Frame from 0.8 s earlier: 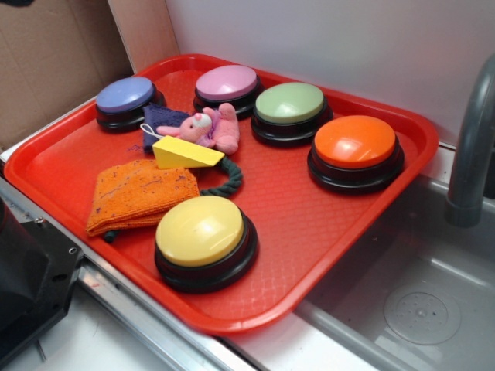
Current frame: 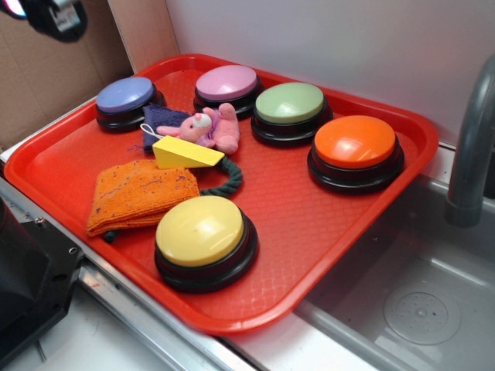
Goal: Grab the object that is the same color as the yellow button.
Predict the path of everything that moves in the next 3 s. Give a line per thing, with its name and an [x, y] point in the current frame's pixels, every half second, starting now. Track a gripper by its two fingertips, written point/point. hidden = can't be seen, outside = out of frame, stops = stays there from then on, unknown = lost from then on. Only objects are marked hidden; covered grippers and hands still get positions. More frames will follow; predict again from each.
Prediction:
yellow wedge block: [184, 154] [184, 154] [184, 154] [184, 148] [183, 145] [174, 141] [150, 87]
robot's right gripper: [41, 19]/[77, 35] [122, 76]/[143, 97] [165, 118]/[177, 144] [187, 145]/[196, 173] [193, 148]/[200, 173] [189, 151]/[196, 166] [160, 100]/[178, 112]

